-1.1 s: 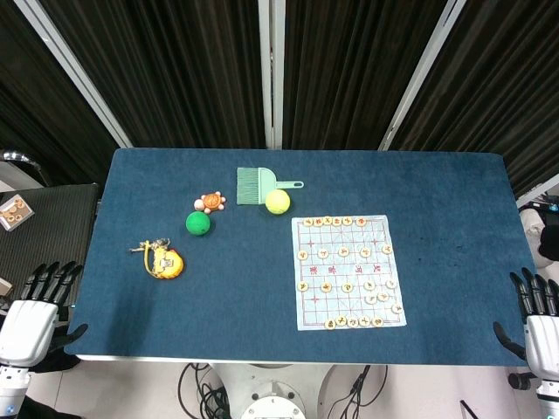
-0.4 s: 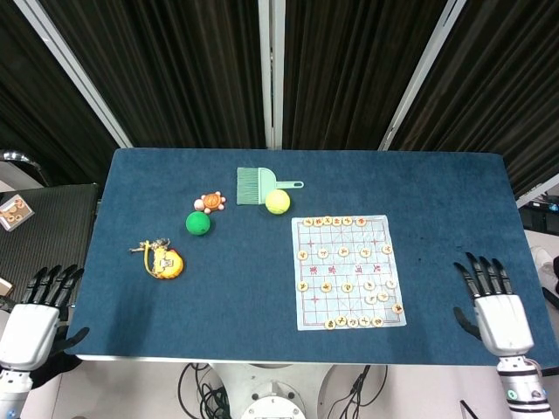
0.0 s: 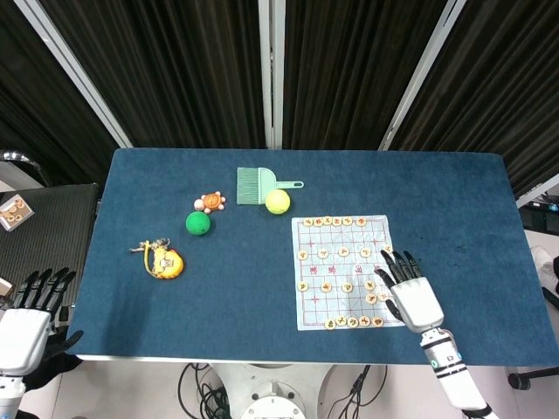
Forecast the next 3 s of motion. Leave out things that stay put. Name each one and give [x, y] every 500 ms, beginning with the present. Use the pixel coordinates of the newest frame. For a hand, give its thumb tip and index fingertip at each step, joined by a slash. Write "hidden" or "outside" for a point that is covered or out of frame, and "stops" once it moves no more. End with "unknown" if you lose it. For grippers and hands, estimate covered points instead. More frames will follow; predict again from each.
round wooden Chinese chess piece: [371, 299] [371, 299] [371, 299] [368, 299] [356, 304] [350, 308] [350, 307]
left robot hand: [82, 333]/[75, 272] [79, 333]/[72, 274] [78, 333]/[69, 274] [76, 333]/[66, 274] stops
right robot hand: [388, 301]/[376, 271] [372, 306]/[362, 285] [371, 306]/[365, 291] [369, 306]/[362, 293] [358, 311]/[350, 298] [353, 315]/[344, 301] [355, 315]/[342, 296]

